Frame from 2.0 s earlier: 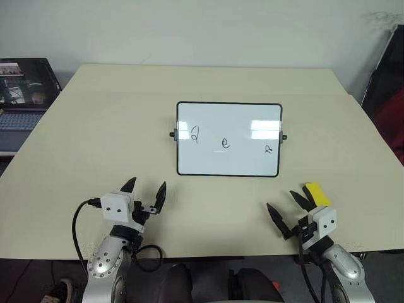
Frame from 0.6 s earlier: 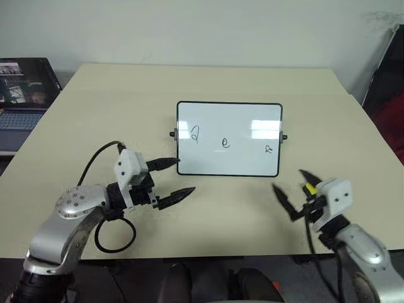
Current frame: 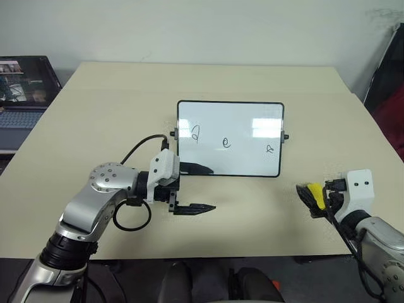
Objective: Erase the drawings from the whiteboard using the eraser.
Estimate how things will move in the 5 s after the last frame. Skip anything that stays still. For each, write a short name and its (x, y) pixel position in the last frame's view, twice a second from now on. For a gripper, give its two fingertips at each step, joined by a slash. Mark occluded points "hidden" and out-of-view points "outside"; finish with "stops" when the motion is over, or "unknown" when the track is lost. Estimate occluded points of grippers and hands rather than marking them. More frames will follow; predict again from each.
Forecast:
yellow and black eraser: (317, 196) (317, 196) (317, 196) (317, 196) (317, 195) (318, 195) (318, 195) (314, 190) (288, 179) (273, 167) (260, 179)
left gripper: (214, 172)/(216, 207) (220, 171)/(222, 207) (223, 177)/(225, 213) (223, 176)/(225, 213) (221, 179)/(223, 215) (219, 181)/(221, 217) (218, 181)/(220, 217) (218, 178)/(222, 212) (188, 151)/(205, 176) (171, 146)/(191, 168) (164, 145)/(185, 166)
right gripper: (296, 185)/(326, 182) (304, 188)/(335, 184) (303, 186)/(331, 181) (301, 188)/(328, 181) (301, 189)/(328, 181) (300, 189)/(326, 182) (307, 190)/(322, 186) (304, 184)/(319, 180) (275, 174)/(292, 167) (260, 163)/(275, 154) (245, 175)/(259, 165)

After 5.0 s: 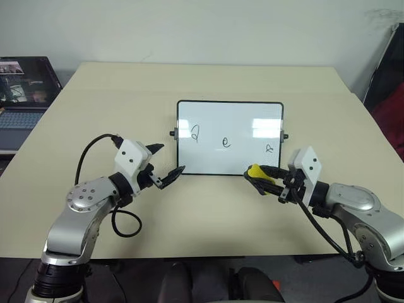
yellow and black eraser: (260, 179) (250, 146) (203, 118) (195, 113) (187, 108) (195, 112) (196, 116) (195, 125) (194, 134) (192, 126) (192, 114)
left gripper: (164, 145)/(185, 166) (160, 145)/(183, 163) (150, 138)/(173, 153) (151, 139)/(173, 157) (153, 141)/(174, 160) stops
right gripper: (245, 175)/(259, 165) (235, 143)/(251, 134) (191, 118)/(205, 106) (184, 114)/(197, 102) (176, 111)/(190, 98) (184, 114)/(198, 101) (185, 118)/(200, 106) (185, 128)/(199, 116) (184, 137)/(197, 125) (182, 129)/(196, 117) (182, 117)/(196, 105)

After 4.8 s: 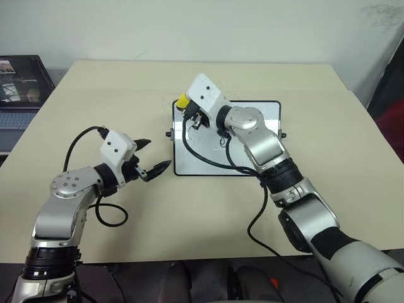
yellow and black eraser: (190, 106) (194, 127) (194, 148) (194, 128) (193, 142) (197, 155) (231, 149) (270, 163) (274, 157) (253, 143) (238, 147)
left gripper: (151, 141)/(171, 160) (153, 141)/(174, 161) (154, 141)/(174, 162) (143, 145)/(163, 164) (146, 146)/(165, 166) (149, 145)/(168, 165) (153, 143)/(172, 163) (160, 139)/(179, 160) (167, 137)/(185, 158) (169, 139)/(186, 161) (170, 143)/(184, 167)
right gripper: (180, 109)/(194, 97) (185, 129)/(198, 118) (184, 151)/(198, 140) (185, 130)/(198, 119) (184, 145)/(197, 133) (187, 157)/(200, 146) (216, 148)/(231, 137) (255, 160)/(271, 150) (260, 154)/(275, 145) (240, 141)/(254, 131) (226, 148)/(240, 137)

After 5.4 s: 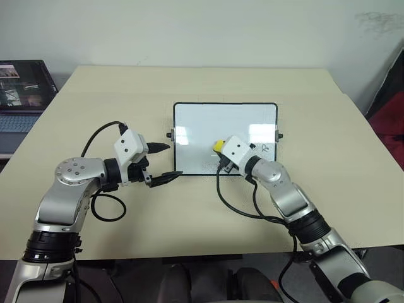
yellow and black eraser: (225, 151) (227, 125) (231, 123) (235, 129) (239, 136) (291, 170) (295, 173) (281, 135) (275, 133) (264, 149) (255, 147)
left gripper: (170, 146)/(183, 172) (169, 148)/(182, 173) (173, 148)/(185, 173) (178, 148)/(190, 174) (182, 148)/(194, 175) (190, 147)/(201, 173) (193, 148)/(204, 175) stops
right gripper: (216, 153)/(229, 141) (216, 126)/(230, 115) (219, 124)/(234, 112) (222, 130)/(237, 118) (225, 136)/(240, 124) (278, 167)/(295, 159) (283, 171)/(298, 163) (271, 134)/(286, 127) (265, 132)/(281, 125) (255, 148)/(270, 141) (245, 146)/(259, 138)

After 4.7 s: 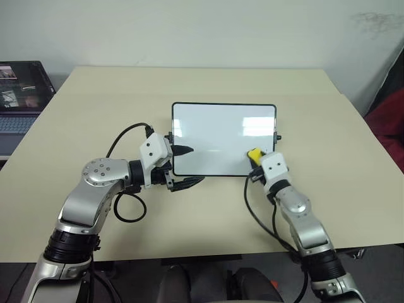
yellow and black eraser: (259, 160) (252, 139) (267, 134) (270, 153) (266, 162) (292, 166) (312, 184) (312, 195) (311, 197) stops
left gripper: (194, 150)/(205, 177) (193, 150)/(204, 178) (193, 150)/(203, 178) (193, 150)/(203, 178) (193, 150)/(203, 178) (183, 157)/(195, 184) (183, 168)/(196, 196) (201, 178)/(207, 213) (213, 184)/(215, 223) (202, 166)/(213, 197) (179, 151)/(202, 169)
right gripper: (249, 159)/(264, 151) (241, 138)/(256, 129) (257, 133)/(272, 125) (261, 151)/(276, 144) (255, 161)/(270, 153) (280, 163)/(296, 156) (299, 181)/(316, 174) (300, 192)/(316, 186) (298, 193)/(319, 184) (287, 178)/(311, 166) (273, 169)/(302, 157)

